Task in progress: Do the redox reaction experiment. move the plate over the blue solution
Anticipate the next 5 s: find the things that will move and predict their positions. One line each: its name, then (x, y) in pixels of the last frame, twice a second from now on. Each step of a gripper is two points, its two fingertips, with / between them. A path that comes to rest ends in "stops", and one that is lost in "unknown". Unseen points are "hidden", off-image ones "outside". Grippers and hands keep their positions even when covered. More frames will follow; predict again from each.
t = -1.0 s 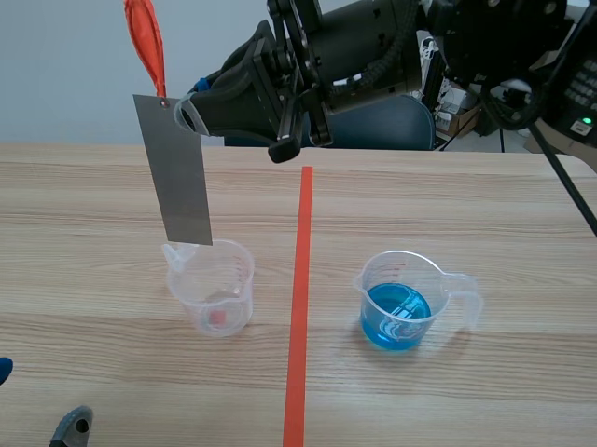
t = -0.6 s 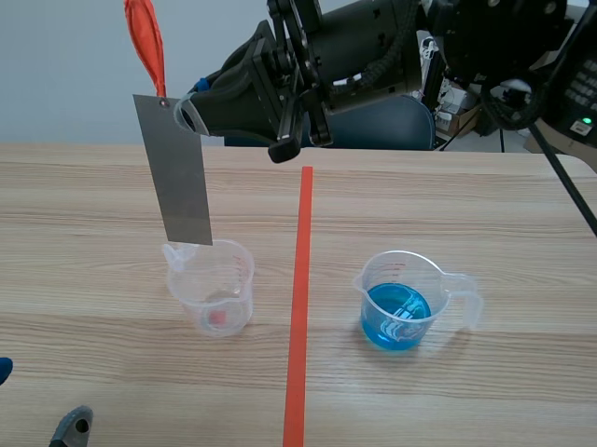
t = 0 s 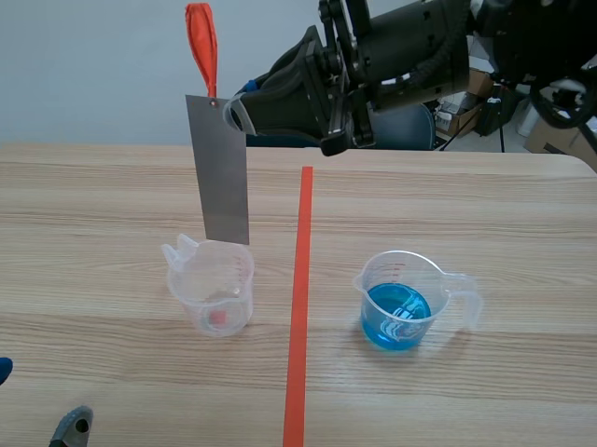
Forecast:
metal plate with red clip: (219, 157) (329, 124) (430, 102) (430, 124) (431, 146) (433, 148) (436, 144) (439, 140) stops
robot's left gripper: (8, 416)/outside outside outside outside outside (23, 159)/(23, 159) (135, 192)/(135, 192) (256, 208)/(256, 208) (299, 173)/(299, 173) (321, 171)/(321, 171) (321, 170)/(321, 170)
robot's right gripper: (232, 110)/(232, 110) (355, 72)/(355, 72) (475, 49)/(475, 48) (491, 115)/(491, 114) (476, 101)/(476, 101) (491, 83)/(491, 82) stops

